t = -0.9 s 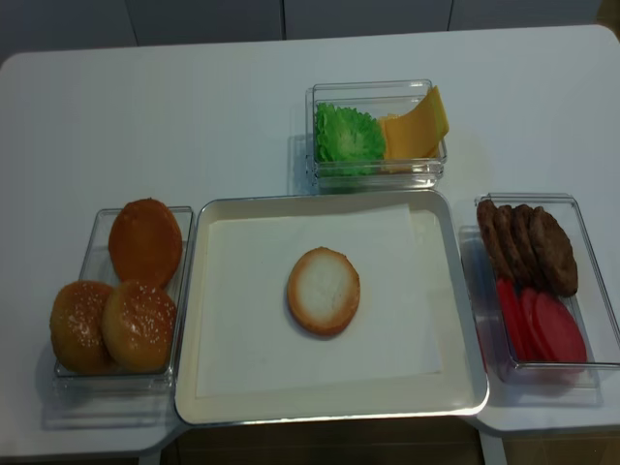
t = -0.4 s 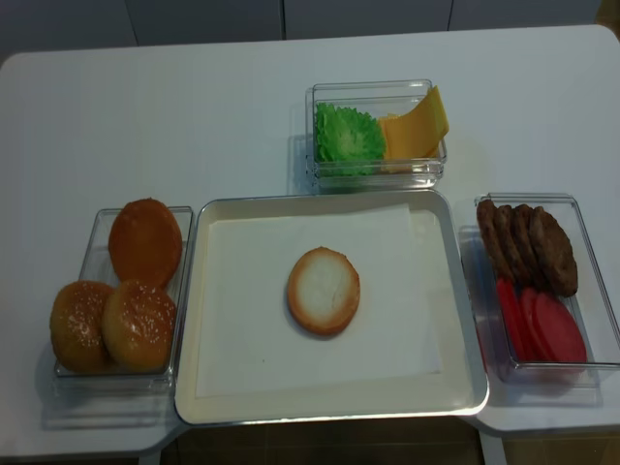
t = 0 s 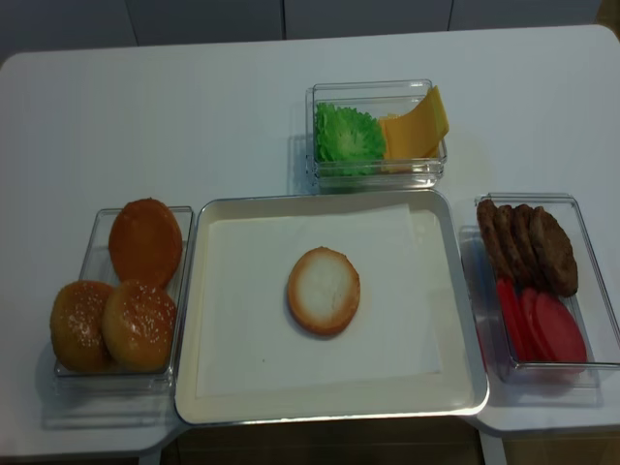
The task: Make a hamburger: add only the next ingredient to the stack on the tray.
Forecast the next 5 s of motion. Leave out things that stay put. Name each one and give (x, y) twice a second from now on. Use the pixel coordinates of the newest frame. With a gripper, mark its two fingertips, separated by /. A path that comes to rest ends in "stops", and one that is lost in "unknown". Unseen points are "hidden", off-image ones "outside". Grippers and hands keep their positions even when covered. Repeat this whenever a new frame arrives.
red tomato slice: (512, 318) (512, 318) (512, 318) (512, 318) (512, 318) (512, 318) (512, 318) (515, 318) (518, 319) (517, 314) (517, 272)
black robot gripper: outside outside outside (618, 320)/(618, 310) (560, 310)/(600, 301) (513, 306)/(574, 298) (497, 312)/(549, 302) (503, 308)/(527, 303) (510, 306)/(521, 304) (514, 297)/(526, 297) (516, 247)/(533, 249)

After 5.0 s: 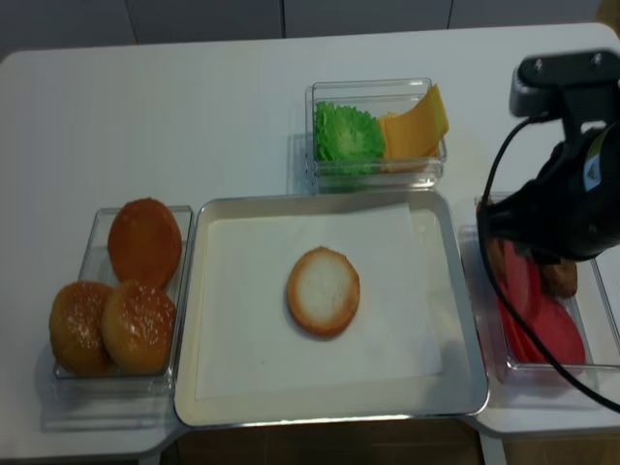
red tomato slice: (519, 277) (489, 218) (396, 234) (353, 246) (349, 253) (343, 262) (333, 272) (323, 282) stops
black robot gripper: (518, 252)/(535, 254) (494, 193)/(511, 194) (394, 213)/(406, 212) (347, 228)/(358, 226) (341, 236)/(352, 233) (335, 242)/(359, 234) (328, 249)/(374, 232) (320, 256)/(388, 229) (370, 249)/(440, 215) (501, 279)/(565, 259) outside

